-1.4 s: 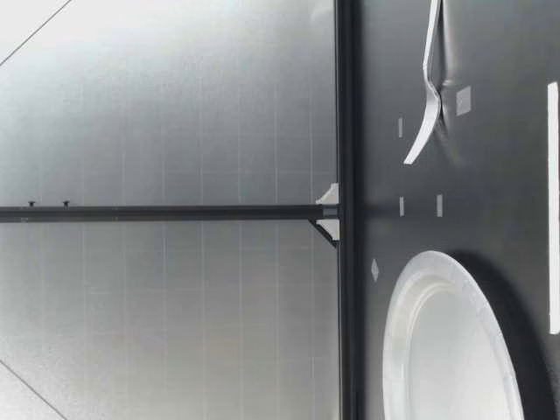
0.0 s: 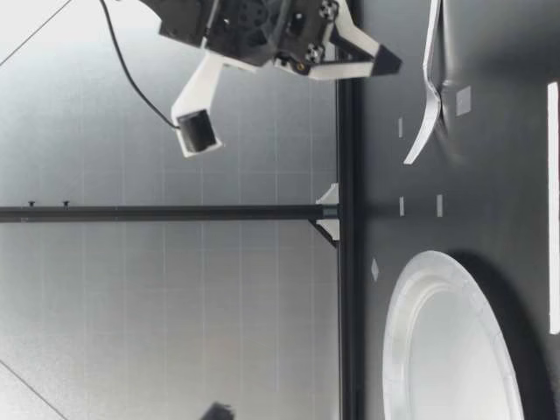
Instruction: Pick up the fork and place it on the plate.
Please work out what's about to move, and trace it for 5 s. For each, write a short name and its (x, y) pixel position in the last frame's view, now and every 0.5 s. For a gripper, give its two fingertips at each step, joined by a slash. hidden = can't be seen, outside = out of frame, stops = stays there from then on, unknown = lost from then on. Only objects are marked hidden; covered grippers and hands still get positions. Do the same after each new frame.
white plastic fork: (429, 74) (429, 74) (429, 74) (431, 74) (360, 92) (75, 222) (8, 282) (13, 305) (39, 331) (74, 365) (109, 399)
right gripper: (400, 66)/(389, 67) (415, 70)/(404, 72) (431, 74)/(419, 77) (436, 75)/(429, 77) (367, 104)/(360, 106) outside outside outside outside outside (46, 188)/(75, 186)
left gripper: (218, 404)/(229, 409) (232, 404)/(243, 409) (246, 403)/(257, 409) (257, 409)/(268, 414) (265, 411)/(275, 415) (177, 366)/(199, 358) (98, 309)/(126, 302) (72, 284)/(101, 279) outside outside outside

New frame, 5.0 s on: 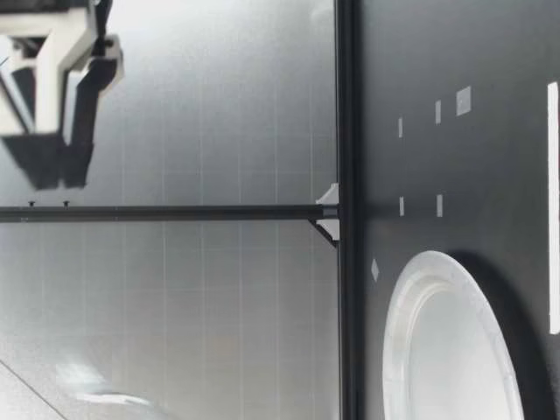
right gripper: (46, 188)/(75, 186) (88, 178)/(112, 178) (131, 184)/(151, 182) (148, 190)/(169, 186) (153, 191)/(173, 188) (153, 192)/(173, 188) (152, 192)/(173, 189) (152, 192)/(173, 189) (137, 197)/(159, 195) (100, 209)/(127, 211) (132, 217)/(147, 217)

